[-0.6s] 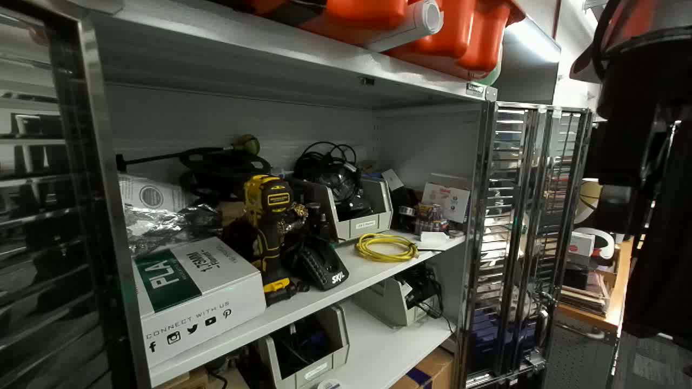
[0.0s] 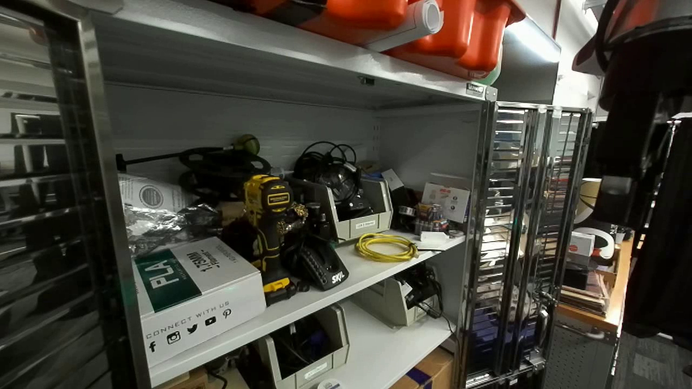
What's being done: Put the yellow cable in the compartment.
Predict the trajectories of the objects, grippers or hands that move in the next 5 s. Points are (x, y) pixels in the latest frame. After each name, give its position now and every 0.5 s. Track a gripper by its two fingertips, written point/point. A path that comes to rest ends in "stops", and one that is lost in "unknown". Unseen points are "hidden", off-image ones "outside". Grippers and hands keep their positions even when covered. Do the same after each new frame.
gripper: (622, 226)/(606, 223) (583, 232)/(555, 229) (538, 239)/(503, 235) (491, 248)/(458, 247) (454, 244)/(422, 242) (426, 238)/(396, 236) (424, 245)/(394, 244) (432, 251)/(401, 251) (428, 255)/(402, 255) (416, 252)/(408, 252) (432, 251)/(427, 252)

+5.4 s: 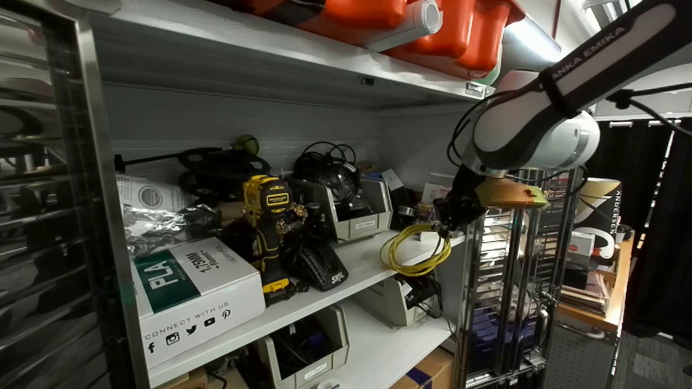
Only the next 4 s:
coiled yellow cable: (415, 250) (411, 207) (368, 165) (356, 162) (354, 178) (357, 198) stops
gripper: (446, 236)/(442, 237) (436, 193)/(432, 192) (391, 155)/(388, 155) (367, 145)/(365, 144) (384, 180)/(379, 179) (380, 182)/(360, 175) (390, 183)/(365, 172) (412, 204)/(383, 189) (477, 211)/(443, 205)

